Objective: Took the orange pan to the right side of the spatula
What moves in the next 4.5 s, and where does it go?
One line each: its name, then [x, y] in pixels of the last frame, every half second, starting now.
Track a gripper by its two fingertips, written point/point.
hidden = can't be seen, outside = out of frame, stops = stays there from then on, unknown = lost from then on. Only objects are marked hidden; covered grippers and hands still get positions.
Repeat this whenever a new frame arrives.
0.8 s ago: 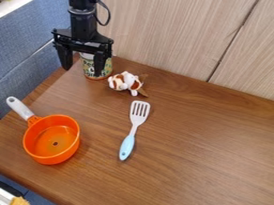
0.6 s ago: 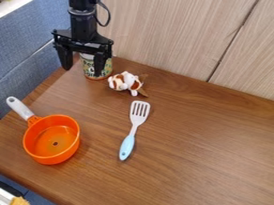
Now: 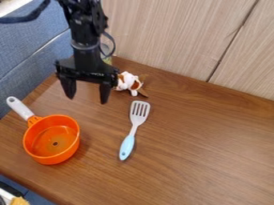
orange pan with gray handle: [47, 135] [47, 135] [47, 135] [50, 133] [49, 123] [78, 102] [136, 81] [176, 85] [180, 94] [179, 97]
black robot gripper: [71, 98]/[104, 104] [69, 122]/[104, 124] [55, 136]/[91, 137] [73, 139]/[89, 141] [74, 133]/[84, 135] [100, 113]/[108, 117] [155, 96]/[161, 100] [192, 104]/[199, 108] [196, 114]/[202, 119] [192, 118]/[203, 127]

